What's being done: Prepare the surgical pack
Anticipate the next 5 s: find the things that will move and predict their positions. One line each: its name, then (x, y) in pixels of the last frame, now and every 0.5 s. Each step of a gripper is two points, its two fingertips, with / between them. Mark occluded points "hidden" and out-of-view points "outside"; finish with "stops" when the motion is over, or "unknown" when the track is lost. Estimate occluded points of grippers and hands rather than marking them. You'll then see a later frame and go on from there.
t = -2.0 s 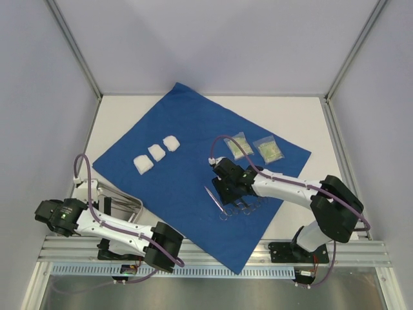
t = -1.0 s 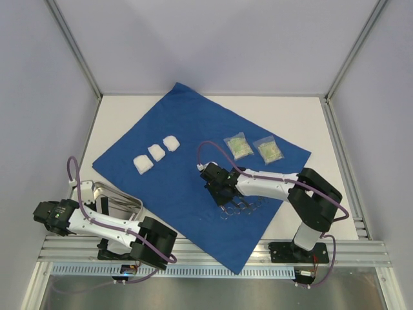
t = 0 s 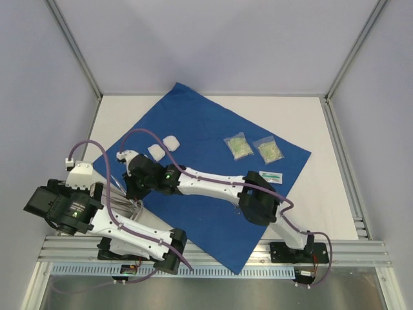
short steel scissors: (231, 201) hidden hidden hidden hidden (231, 201) (231, 201) (231, 201) (231, 201) (231, 201) (208, 189)
robot's left gripper: (60, 201)/(90, 203) (59, 197)/(89, 199) (60, 197)/(90, 200) (60, 197)/(90, 200) (59, 198)/(90, 201) (63, 200)/(92, 203) (70, 211)/(98, 212) (73, 213)/(100, 214) (73, 214)/(100, 215) (73, 216)/(100, 216) (70, 203)/(94, 204)
robot's right gripper: (129, 196)/(129, 196) (111, 221)/(112, 221) (114, 220)/(114, 220) (111, 219)/(114, 217) (121, 215)/(125, 212) (190, 183)/(195, 180) (234, 195)/(240, 192) (232, 199)/(237, 197) (231, 202)/(236, 200) (234, 201)/(235, 200) (224, 193)/(225, 192)

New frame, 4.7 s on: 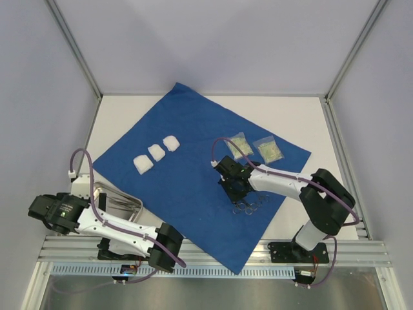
short steel scissors: (232, 201) (197, 184) (160, 182) (125, 185) hidden hidden hidden hidden hidden hidden hidden
steel needle holder: (244, 202) (244, 202) hidden hidden hidden (244, 202) hidden (244, 202) (244, 202) (244, 202) (230, 200)
robot's left gripper: (74, 217)/(100, 216) (86, 186)/(108, 191) (107, 169)/(126, 177) (88, 191)/(111, 191) (78, 219)/(100, 213) (76, 219)/(99, 214) (73, 217)/(97, 213) (59, 206)/(86, 206) (78, 226)/(102, 223) stops
robot's right gripper: (233, 202)/(234, 201) (207, 186)/(208, 185) (154, 178)/(156, 178) (122, 192)/(123, 191) (121, 219)/(122, 218) (121, 225)/(122, 224) (122, 226)/(125, 223) (165, 172)/(171, 168) (240, 189)/(247, 186) (242, 199)/(249, 196) (244, 202)/(246, 201)

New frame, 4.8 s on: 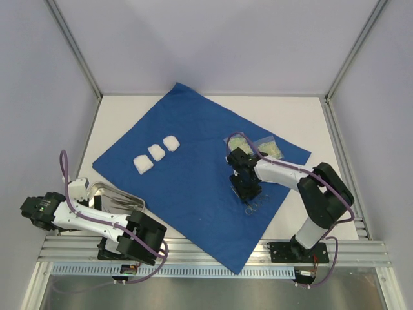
steel needle holder: (244, 202) (210, 197) (176, 192) (139, 197) hidden hidden hidden hidden hidden hidden hidden
robot's left gripper: (79, 225)/(103, 222) (78, 224)/(102, 221) (75, 221)/(99, 219) (48, 195)/(79, 196) (52, 194)/(82, 196) (55, 196)/(85, 198) (55, 196)/(85, 198) (55, 196)/(85, 197) (58, 198)/(88, 199) (62, 201)/(91, 203) (62, 201)/(91, 203)
robot's right gripper: (243, 202)/(250, 199) (244, 202)/(245, 201) (214, 189)/(214, 189) (131, 201)/(132, 200) (117, 223)/(117, 222) (120, 222)/(121, 222) (120, 226)/(124, 220) (130, 195)/(138, 187) (237, 174)/(248, 170) (257, 187)/(265, 186) (255, 193)/(262, 190)

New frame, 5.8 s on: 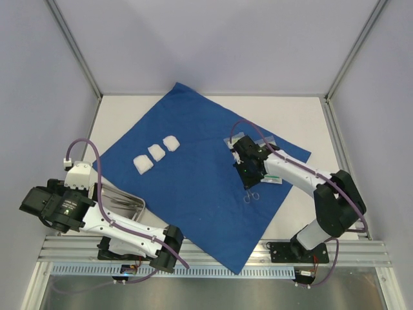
thin steel forceps: (248, 189) (147, 183) hidden hidden hidden hidden (116, 218) hidden hidden hidden hidden
robot's left gripper: (62, 201)/(91, 203) (57, 193)/(88, 197) (56, 192)/(88, 195) (56, 192)/(88, 195) (56, 192)/(88, 195) (42, 178)/(72, 178) (112, 163)/(126, 166) (128, 162)/(138, 162) (136, 164)/(143, 164) (137, 164)/(145, 165) (142, 162)/(144, 162)
robot's right gripper: (245, 188)/(246, 188) (143, 183)/(144, 182) (122, 213)/(123, 212) (121, 220)/(122, 219) (119, 222)/(124, 215) (128, 181)/(138, 173) (183, 152)/(192, 150) (182, 149)/(189, 148) (182, 153)/(189, 152) (183, 154)/(190, 153) (180, 157)/(187, 155)

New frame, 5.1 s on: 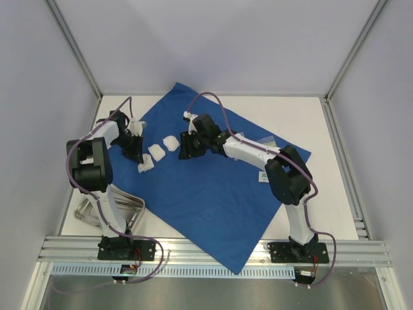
white gauze pad: (145, 163) (146, 161) (150, 157) (154, 154) (156, 153) (157, 153) (157, 153) (156, 154) (161, 146) (167, 140) (169, 142)
white gauze pad: (157, 152) (157, 152) (157, 152) (157, 152) (157, 152) (157, 152) (157, 152) (156, 153) (161, 146) (167, 140) (169, 142)
robot's left gripper: (143, 162)/(143, 162) (144, 157)/(144, 157) (147, 157)/(147, 157) (151, 145)/(151, 145) (153, 150)/(153, 150) (155, 150)/(155, 150) (154, 151)/(154, 151) (153, 152)/(154, 151) (136, 137)/(150, 137) (136, 142)/(150, 142) (138, 144)/(151, 145)
robot's right gripper: (180, 157)/(186, 156) (178, 158)/(184, 157) (174, 161)/(180, 159) (173, 158)/(180, 156) (160, 146)/(167, 145) (158, 146)/(167, 146) (158, 150)/(164, 150) (157, 153)/(158, 154) (160, 148)/(161, 148) (170, 136)/(171, 136) (172, 143)/(173, 143)

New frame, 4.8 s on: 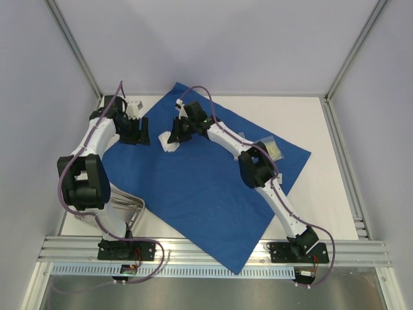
white gauze pad: (168, 141) (169, 142) (170, 142) (170, 142) (169, 143) (166, 144) (154, 158) (136, 178) (141, 176) (146, 172) (148, 174)
white gauze pad: (168, 142) (169, 143) (170, 143) (170, 143) (169, 143) (166, 144) (154, 158) (136, 178) (141, 176) (146, 172) (148, 174)
white gauze pad: (171, 143) (171, 143) (171, 143) (171, 143) (169, 144) (167, 145) (154, 158) (136, 178) (141, 176) (146, 172) (148, 174)
robot's left gripper: (137, 143)/(151, 144) (138, 145)/(152, 145) (139, 145)/(152, 146) (140, 146)/(153, 146) (140, 146)/(153, 146) (138, 147)/(151, 148) (101, 156)/(122, 157) (112, 173)/(130, 180) (121, 153)/(134, 167) (135, 152)/(145, 168) (143, 161)/(147, 170)
robot's right gripper: (170, 142)/(171, 142) (170, 142)/(175, 143) (168, 134)/(177, 134) (170, 141)/(179, 141) (171, 142)/(173, 142) (169, 143)/(170, 143) (148, 149)/(149, 149) (132, 179)/(133, 179) (146, 173)/(146, 173) stops

